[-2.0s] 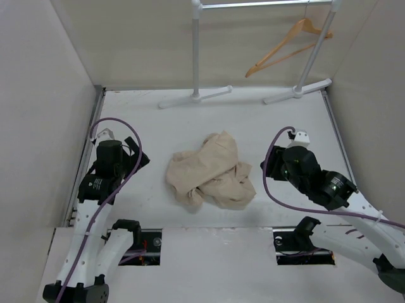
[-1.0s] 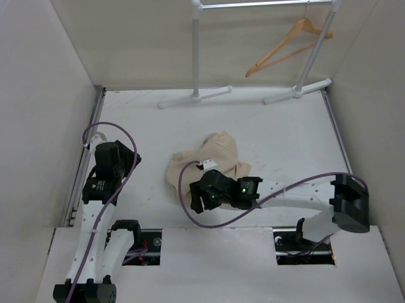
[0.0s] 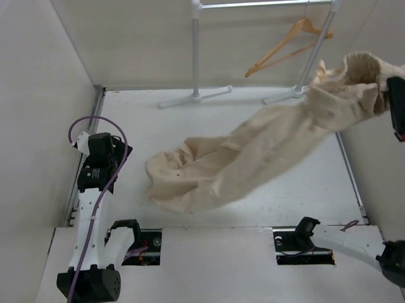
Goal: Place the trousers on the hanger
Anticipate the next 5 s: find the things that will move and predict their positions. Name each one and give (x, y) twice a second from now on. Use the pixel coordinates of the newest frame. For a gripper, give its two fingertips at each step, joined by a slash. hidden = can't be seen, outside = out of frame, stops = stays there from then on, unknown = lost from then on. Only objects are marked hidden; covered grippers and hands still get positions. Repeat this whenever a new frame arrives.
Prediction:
beige trousers: (257, 144) (227, 198) (227, 198) (199, 134) (203, 136) (195, 143) (194, 145) (194, 145) (194, 144) (193, 144) (192, 149)
robot's left gripper: (116, 162)/(126, 147) (145, 180)/(159, 171) (165, 180)/(168, 179) (98, 104)/(99, 102) (95, 158)/(96, 155) (128, 150)/(137, 142) (156, 166)/(167, 161) (120, 181)/(128, 170) (109, 191)/(113, 179) (95, 163)/(95, 161) (71, 152)/(73, 149)
robot's right gripper: (379, 72)/(379, 72) (291, 151)/(291, 151) (286, 148)/(286, 148) (275, 96)/(275, 96) (292, 162)/(292, 162) (290, 158)/(299, 167) (288, 152)/(295, 157) (247, 190)/(259, 194) (249, 183)/(259, 189) (261, 172)/(261, 172) (288, 170)/(288, 170)

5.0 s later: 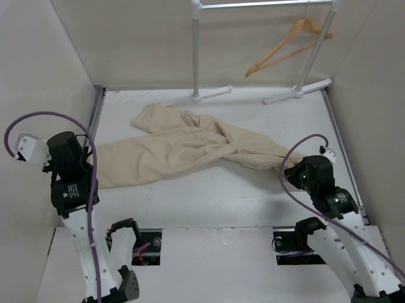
beige trousers: (192, 148) (191, 150) (191, 150) (195, 150) (196, 153) (196, 154) (196, 155) (198, 158) (200, 169) stops
robot's left gripper: (70, 152)/(71, 149) (114, 204)/(119, 188) (112, 189)/(113, 187) (79, 157)/(80, 155) (103, 116)/(106, 111) (97, 168)/(102, 158) (107, 172)/(109, 164) (92, 178)/(92, 176) (85, 178)/(89, 166) (134, 123)/(143, 114) (138, 105)/(146, 99)
robot's right gripper: (286, 171)/(286, 171) (283, 171)/(283, 171) (277, 173)/(277, 173) (282, 170)/(282, 170) (288, 152)/(288, 152) (286, 164)/(286, 164) (283, 167)/(283, 167) (295, 169)/(295, 169) (283, 202)/(290, 206) (285, 180)/(285, 180) (289, 162)/(299, 171)

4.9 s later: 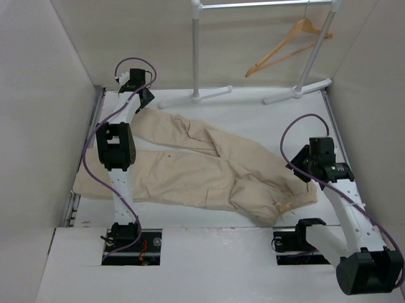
beige trousers: (201, 171) (201, 171) (201, 168) (197, 171) (197, 172) (201, 157) (201, 154) stops
robot's left gripper: (139, 109)/(148, 102) (142, 109)/(143, 108) (127, 83)/(128, 82) (105, 110)/(106, 109) (108, 119)/(108, 117) (114, 90)/(114, 88) (99, 131)/(100, 124) (108, 122)/(111, 112) (115, 141)/(117, 130) (116, 136)/(117, 128) (112, 120)/(112, 119)
robot's right gripper: (288, 165)/(295, 172) (294, 163)/(305, 174) (291, 156)/(291, 156) (279, 142)/(289, 151) (275, 158)/(275, 158) (286, 119)/(288, 120) (269, 134)/(278, 142) (280, 141)/(281, 142) (287, 136)/(295, 146) (301, 138)/(308, 149) (309, 132)/(309, 132)

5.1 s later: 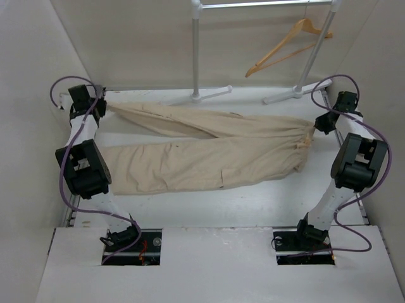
beige trousers: (203, 151) (202, 147) (202, 155) (202, 155) (202, 155) (199, 165) (199, 166) (199, 167) (199, 166) (198, 165) (196, 161)
robot's left gripper: (105, 104)/(105, 103) (98, 88)/(98, 87) (102, 146)/(100, 135) (135, 127)/(139, 118) (159, 175)/(166, 169) (145, 197)/(152, 188) (125, 138)/(133, 126) (120, 115)/(127, 106) (120, 116)/(125, 112) (121, 113)/(122, 112) (108, 113)/(109, 111)
robot's right gripper: (317, 127)/(317, 127) (321, 137)/(321, 137) (323, 132)/(325, 140) (300, 130)/(302, 131) (251, 174)/(252, 174) (246, 200)/(246, 201) (267, 162)/(268, 163) (282, 147)/(287, 151) (320, 142)/(326, 152) (320, 147)/(320, 147) (326, 125)/(326, 125)

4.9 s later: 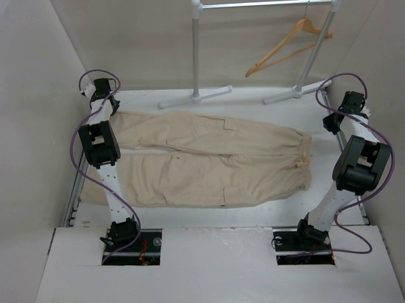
beige trousers: (197, 162) (193, 161) (192, 161) (192, 161) (193, 160) (196, 156) (199, 153) (202, 152) stops
robot's left gripper: (114, 112)/(114, 110) (106, 110)/(106, 109) (110, 114)/(111, 113) (110, 114)/(111, 113) (111, 114)/(111, 112) (112, 109)/(113, 107) (113, 102)/(115, 95) (113, 141)/(117, 131) (103, 202)/(105, 189) (104, 210)/(105, 198) (105, 178)/(106, 175)
robot's right gripper: (326, 127)/(326, 127) (308, 119)/(314, 128) (295, 128)/(300, 135) (301, 131)/(307, 138) (300, 134)/(300, 134) (322, 131)/(322, 131) (320, 123)/(322, 126) (300, 119)/(300, 119) (251, 172)/(259, 176) (252, 184)/(263, 188) (282, 171)/(290, 179)

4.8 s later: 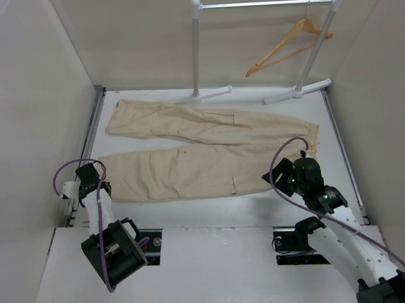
beige trousers: (204, 151) (206, 151) (208, 151) (210, 145) (211, 137) (215, 125) (217, 126) (217, 126) (217, 125) (216, 126) (211, 140)
robot's left gripper: (105, 197)/(105, 194) (115, 175)/(116, 172) (118, 175)/(120, 173) (88, 164)/(89, 162) (92, 118)/(94, 117) (107, 91)/(108, 89) (108, 105)/(115, 96) (120, 156)/(124, 142) (122, 139)/(124, 127) (122, 130)/(123, 127) (108, 152)/(108, 150)
robot's right gripper: (264, 176)/(274, 183) (311, 168)/(316, 179) (305, 171)/(306, 173) (320, 176)/(320, 176) (317, 141)/(317, 141) (310, 110)/(310, 110) (303, 102)/(311, 113) (286, 123)/(292, 129) (308, 137)/(314, 150) (312, 128)/(312, 128) (310, 154)/(310, 154)

